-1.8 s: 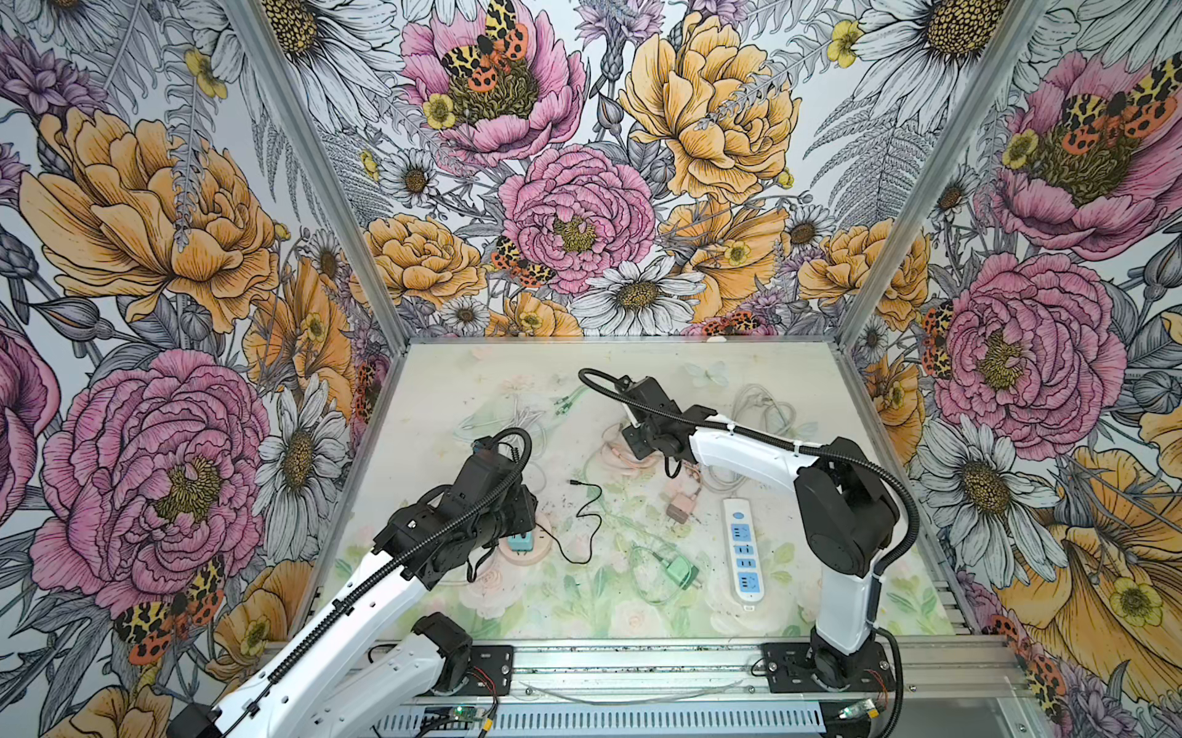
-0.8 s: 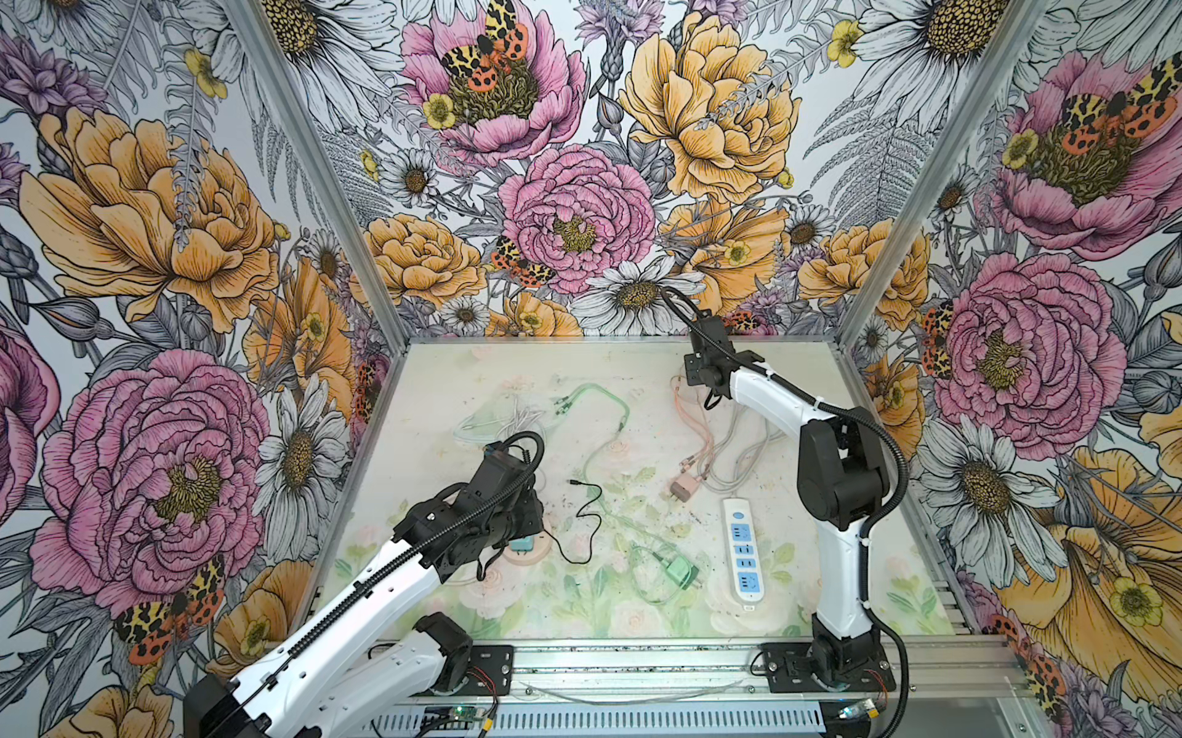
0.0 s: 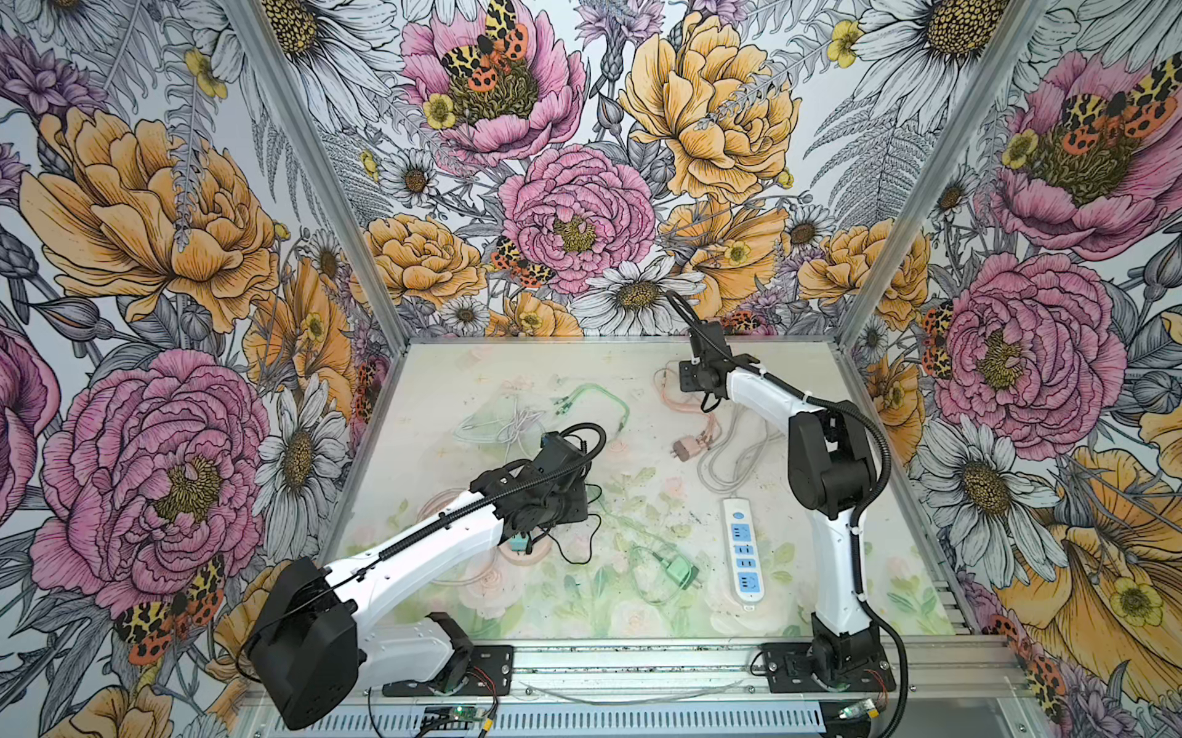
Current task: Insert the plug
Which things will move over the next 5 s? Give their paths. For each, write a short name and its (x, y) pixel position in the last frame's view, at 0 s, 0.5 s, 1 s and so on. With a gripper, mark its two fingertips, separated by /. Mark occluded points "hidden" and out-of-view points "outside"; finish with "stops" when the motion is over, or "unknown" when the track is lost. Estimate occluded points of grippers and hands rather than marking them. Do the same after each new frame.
robot's left gripper: (564, 504)/(583, 501) (582, 460)/(600, 458) (587, 466)/(603, 465) (619, 454)/(619, 454) (603, 403)/(603, 402) (573, 407)/(574, 407) (570, 421)/(584, 417) (604, 447)/(625, 448) (637, 510)/(660, 518) (669, 539)/(691, 550) (664, 539)/(678, 546)
robot's right gripper: (694, 373)/(698, 373) (709, 395)/(730, 393) (713, 427)/(736, 427) (715, 442)/(738, 442) (716, 450)/(738, 450) (712, 457)/(734, 456) (706, 464)/(728, 463) (706, 469)/(727, 468) (706, 473)/(727, 472) (712, 479)/(733, 479) (713, 479)/(735, 479)

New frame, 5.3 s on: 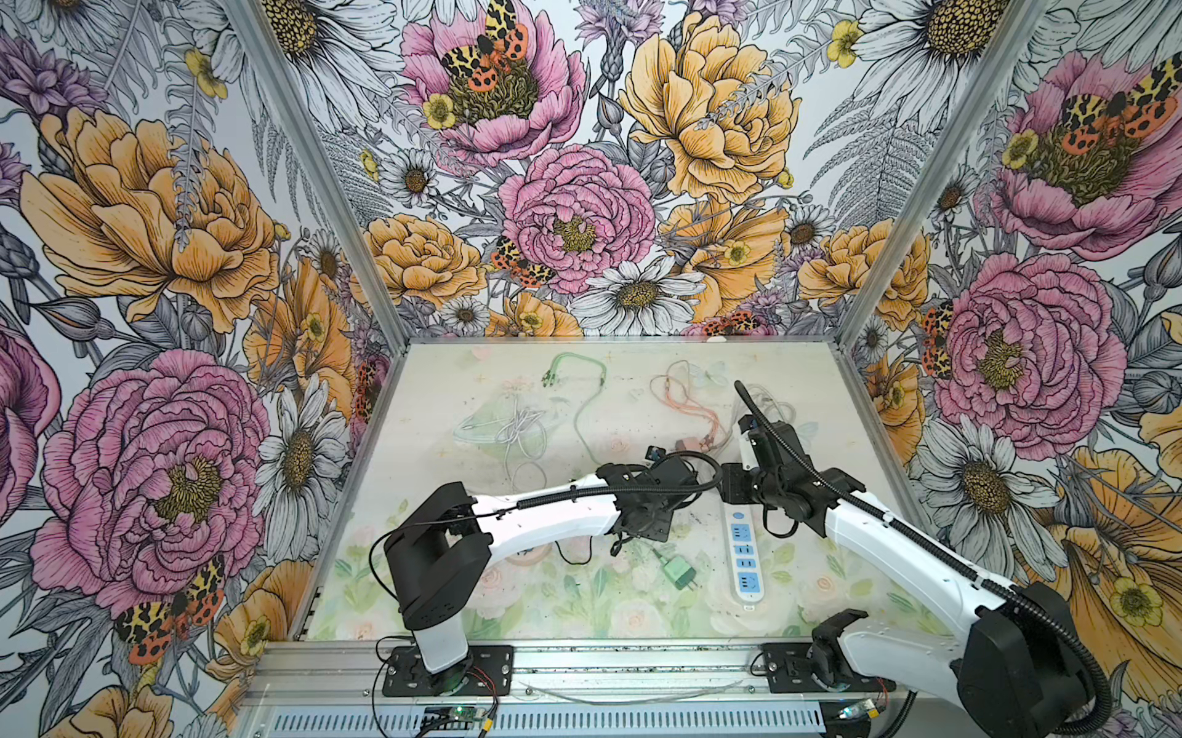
green charger plug: (680, 570) (674, 572) (667, 562) (661, 553) stops
white and blue power strip: (742, 550) (742, 550) (742, 550) (742, 550) (742, 550) (742, 550) (742, 550) (742, 550) (734, 549) (715, 543) (702, 537)
robot's left gripper: (639, 517)/(654, 521) (613, 508)/(627, 508) (611, 482)/(631, 481) (624, 455)/(643, 455) (669, 441)/(687, 449) (667, 446)/(686, 458) (674, 439)/(693, 453) (684, 439)/(698, 451) (682, 439)/(695, 450) (663, 445)/(677, 455) (658, 439)/(673, 449)
robot's right gripper: (714, 479)/(736, 479) (716, 480)/(738, 480) (720, 479)/(744, 479) (722, 479)/(745, 478) (741, 461)/(770, 462) (762, 459)/(797, 465) (764, 487)/(797, 502) (767, 520)/(789, 534) (749, 531)/(768, 544) (739, 523)/(758, 534) (730, 503)/(751, 513)

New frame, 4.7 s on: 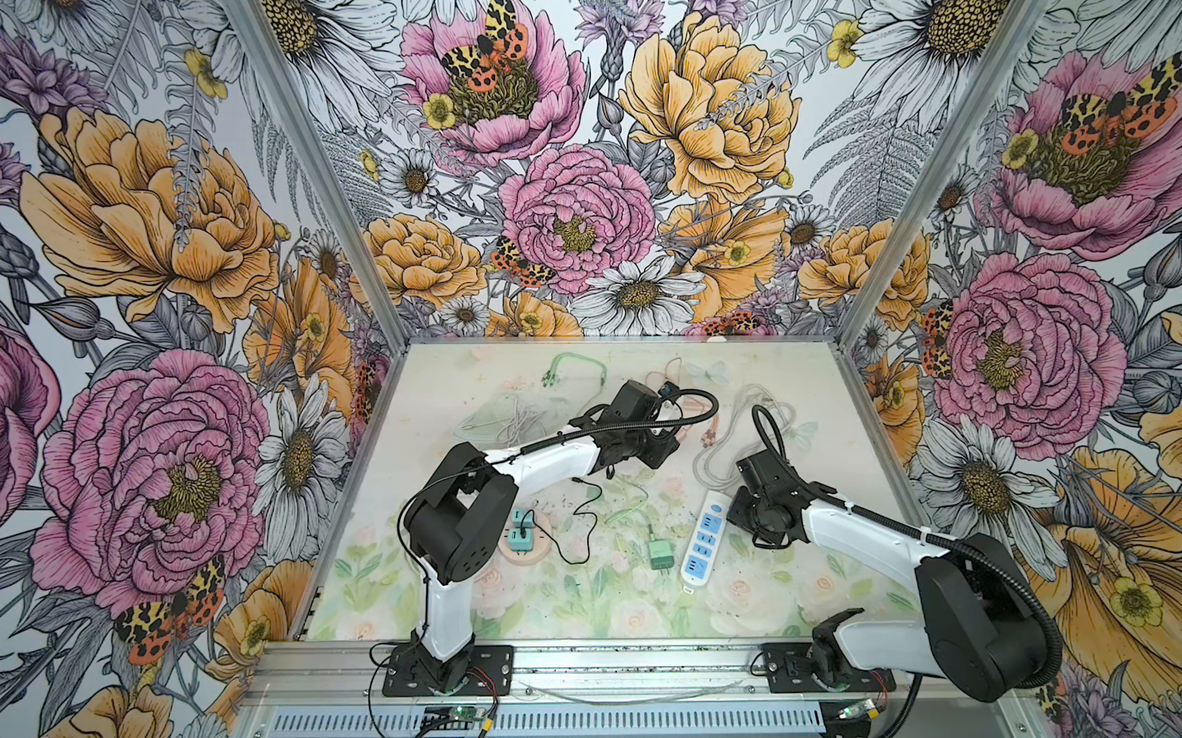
robot's left gripper: (662, 436)/(677, 446) (653, 448)/(668, 458) (647, 448)/(662, 458) (660, 458)/(674, 470) (660, 456)/(674, 469) (659, 455)/(674, 469) (667, 464)/(681, 478) stops
robot's right gripper: (732, 512)/(752, 524) (723, 491)/(743, 501) (718, 479)/(738, 489) (696, 454)/(714, 460) (689, 458)/(705, 464) (686, 460)/(702, 464) (683, 459)/(699, 462) stops

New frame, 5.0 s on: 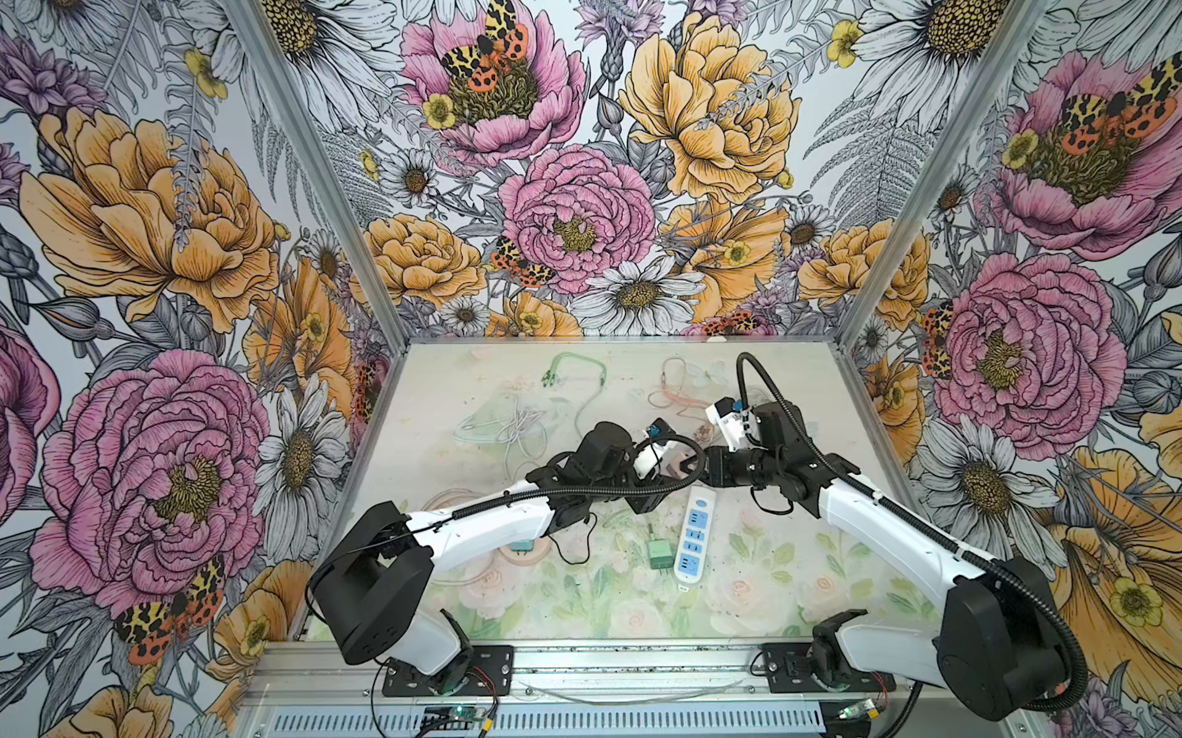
pink charger plug: (693, 465) (695, 470) (697, 476) (700, 482) (698, 505) (697, 519) stops
robot's left gripper: (662, 462)/(680, 484) (633, 466)/(654, 483) (617, 471)/(639, 485) (606, 471)/(628, 484) (614, 470)/(634, 483) (620, 468)/(639, 480) (624, 475)/(642, 487) stops
robot's right gripper: (683, 465)/(691, 465) (700, 470)/(709, 467) (708, 476)/(719, 471) (698, 488)/(706, 479) (698, 512)/(703, 500) (701, 533)/(704, 520) (699, 533)/(702, 520) (699, 526)/(703, 513) stops

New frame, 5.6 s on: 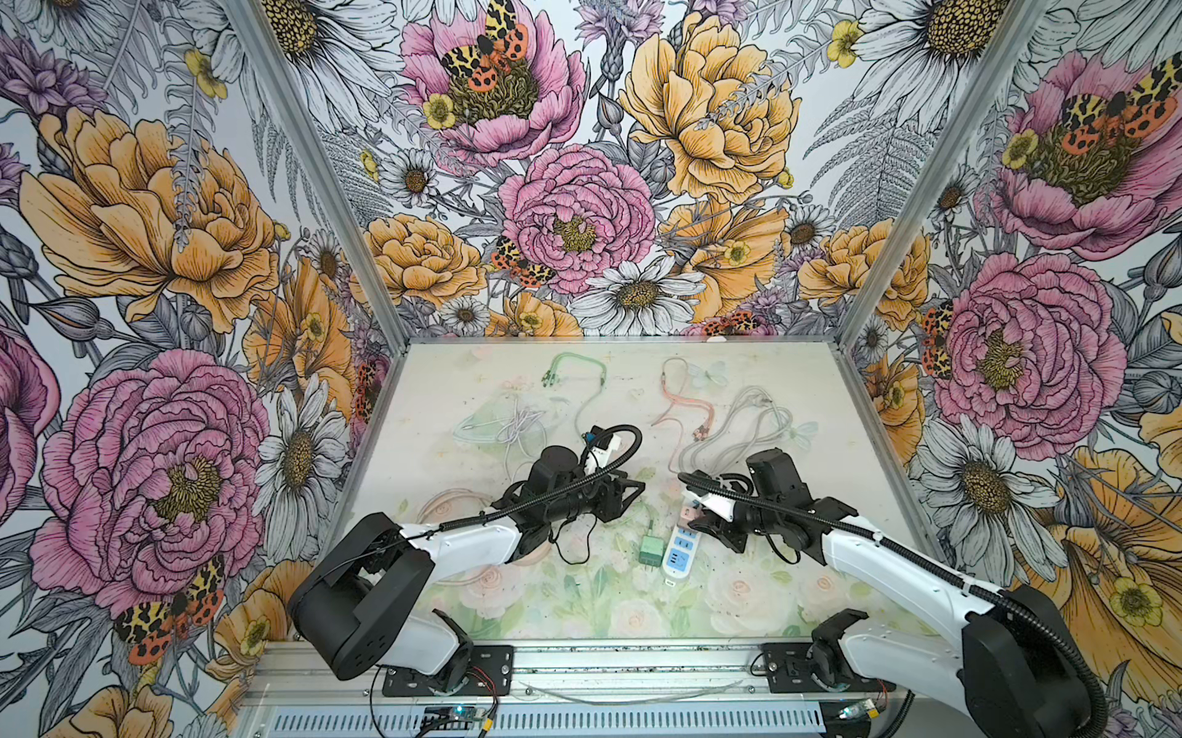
pink charger plug: (691, 517) (691, 517) (691, 518) (693, 516) (694, 505) (705, 487) (722, 467) stops
robot's left gripper: (627, 477)/(644, 487) (628, 476)/(644, 486) (630, 473)/(646, 484) (635, 478)/(650, 489) (638, 482)/(654, 493) (652, 509)/(668, 521) (675, 548)/(695, 567) (675, 544)/(697, 561) stops
robot's right gripper: (690, 525)/(694, 513) (691, 526)/(695, 514) (694, 531)/(698, 519) (693, 528)/(697, 516) (696, 517)/(701, 506) (698, 495)/(706, 486) (715, 472)/(725, 465) stops

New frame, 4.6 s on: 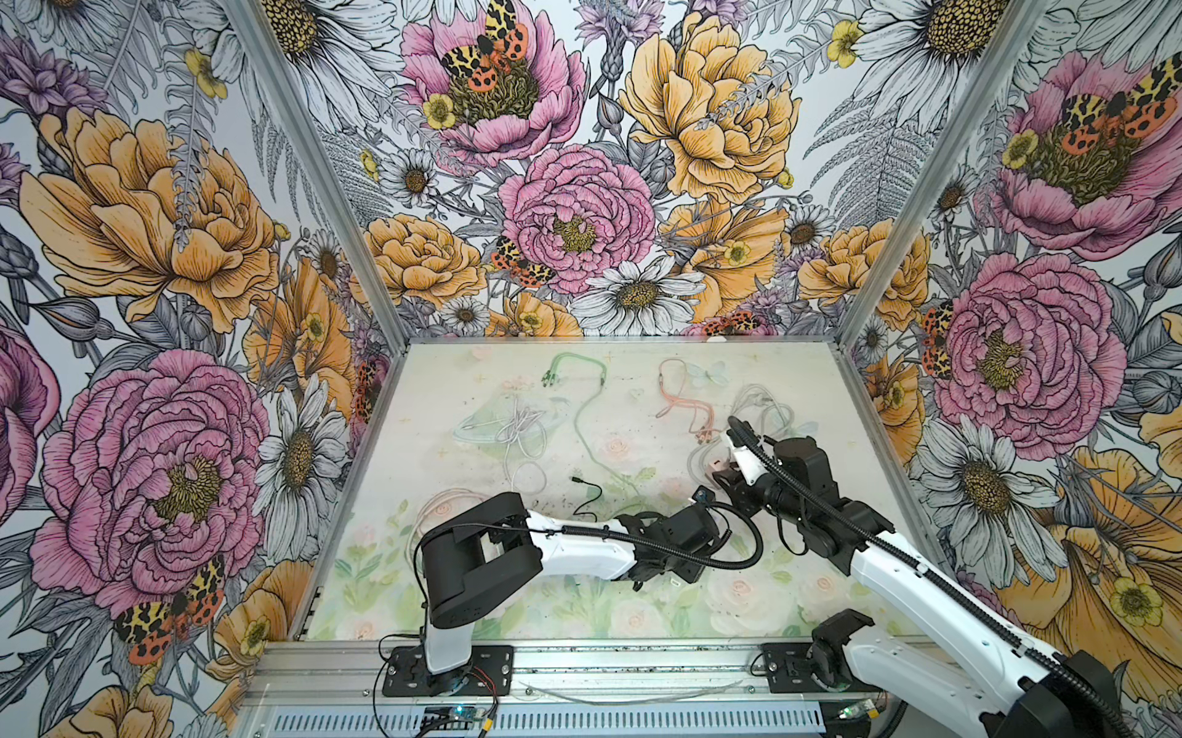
pink charger plug: (722, 467) (723, 470) (713, 478) (695, 490) (686, 496) (686, 498) (685, 501) (678, 502) (672, 508) stops
white and blue power strip: (698, 531) (694, 524) (680, 515) (681, 517) (678, 518) (678, 518) (678, 520) (672, 517) (667, 519) stops
robot's left gripper: (683, 540)/(707, 557) (667, 530)/(690, 547) (655, 525)/(689, 557) (623, 487)/(656, 508) (596, 466)/(630, 483) (595, 474)/(629, 491) (597, 476)/(630, 493) (596, 480)/(629, 498) (596, 479)/(629, 497) (600, 486)/(634, 504) (600, 489)/(634, 505)
robot's right gripper: (714, 475)/(725, 468) (714, 474)/(725, 469) (702, 482)/(713, 477) (686, 493)/(696, 488) (678, 504)/(688, 499) (682, 505)/(692, 499) (680, 512)/(690, 505) (673, 509)/(682, 502) (667, 518)/(677, 511) stops

